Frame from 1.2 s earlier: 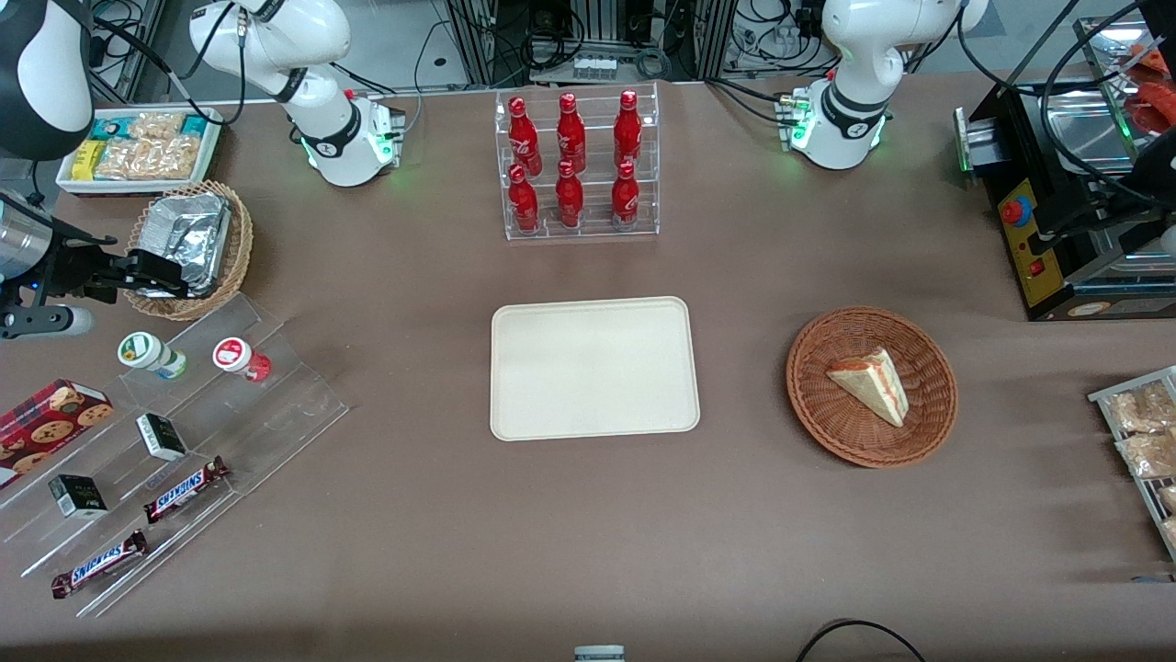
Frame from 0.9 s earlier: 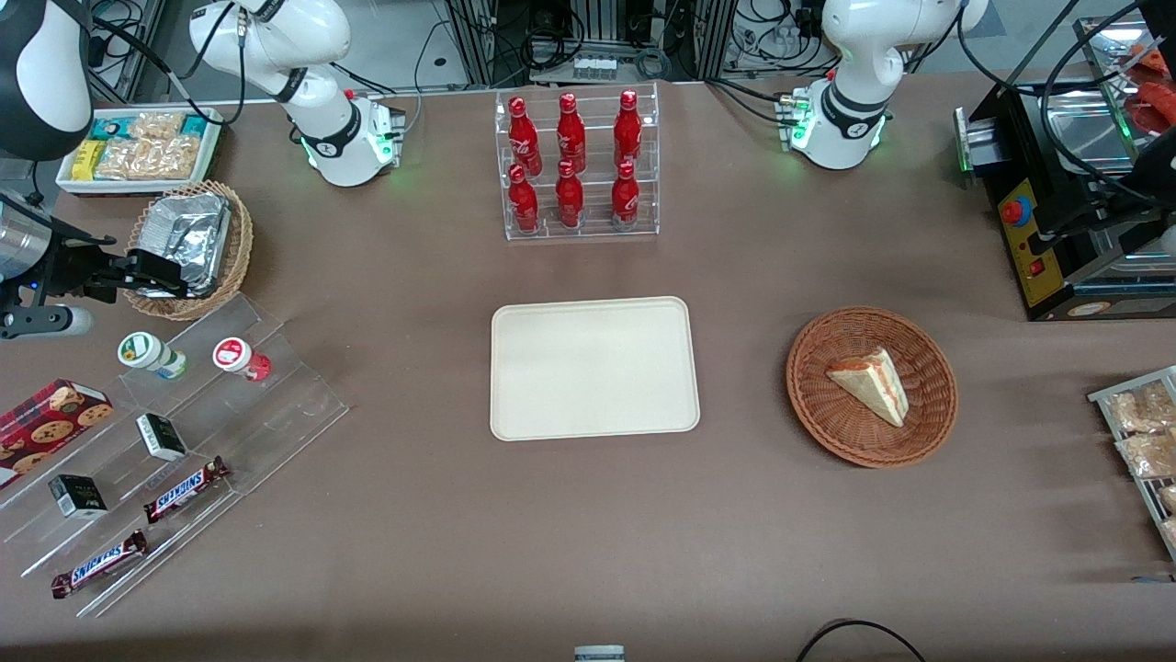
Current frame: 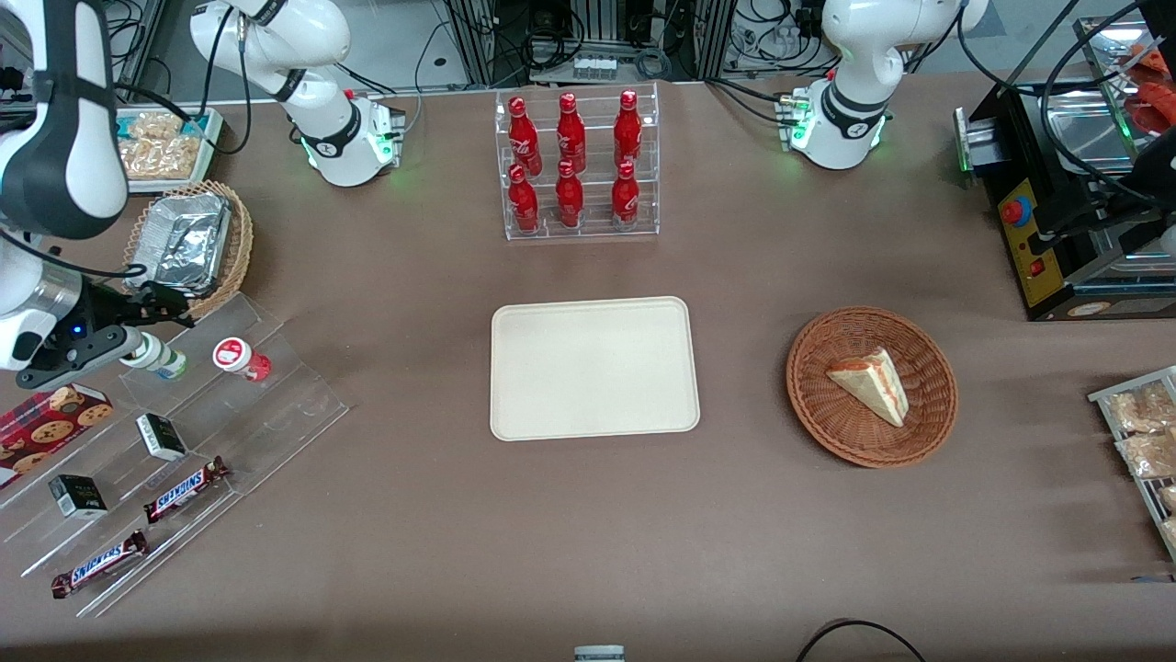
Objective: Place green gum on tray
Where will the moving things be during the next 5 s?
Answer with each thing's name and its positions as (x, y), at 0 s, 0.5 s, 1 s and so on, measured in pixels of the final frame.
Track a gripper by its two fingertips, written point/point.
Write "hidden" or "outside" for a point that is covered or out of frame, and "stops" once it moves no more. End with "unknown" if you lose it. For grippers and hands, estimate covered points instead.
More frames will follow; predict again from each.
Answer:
green and white gum canister: (151, 355) (151, 355) (151, 355) (151, 355) (151, 355) (158, 359) (200, 367) (309, 366) hidden hidden hidden
gripper: (133, 354)/(189, 325) (104, 371)/(154, 330) (100, 370)/(151, 332) (113, 369)/(162, 333) (129, 366)/(166, 339) (129, 368)/(160, 345) (172, 382)/(205, 358) (316, 368)/(348, 351) (425, 360)/(457, 350) (508, 357)/(540, 352) (551, 358)/(582, 355)

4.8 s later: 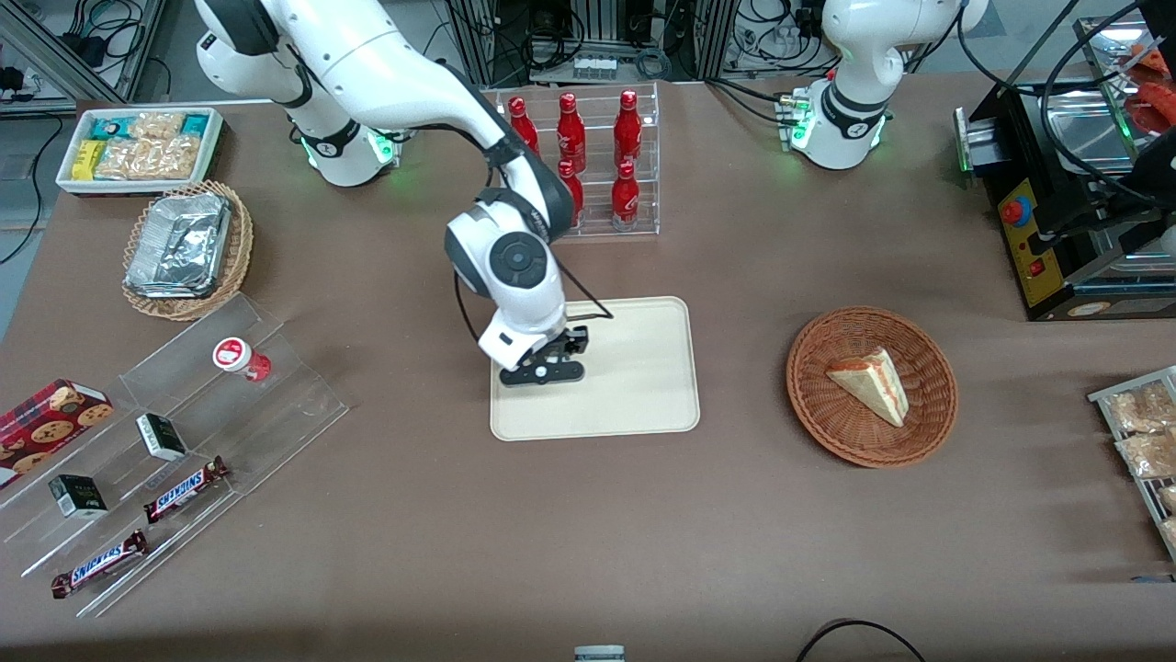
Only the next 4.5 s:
gripper: (535, 360)/(565, 357) (561, 359)/(591, 357) (565, 358)/(596, 356) (557, 360)/(605, 356) (560, 362)/(608, 357) (541, 348)/(592, 338) (481, 330)/(537, 317) (381, 331)/(441, 316) (272, 367)/(333, 355) (205, 361)/(265, 351)

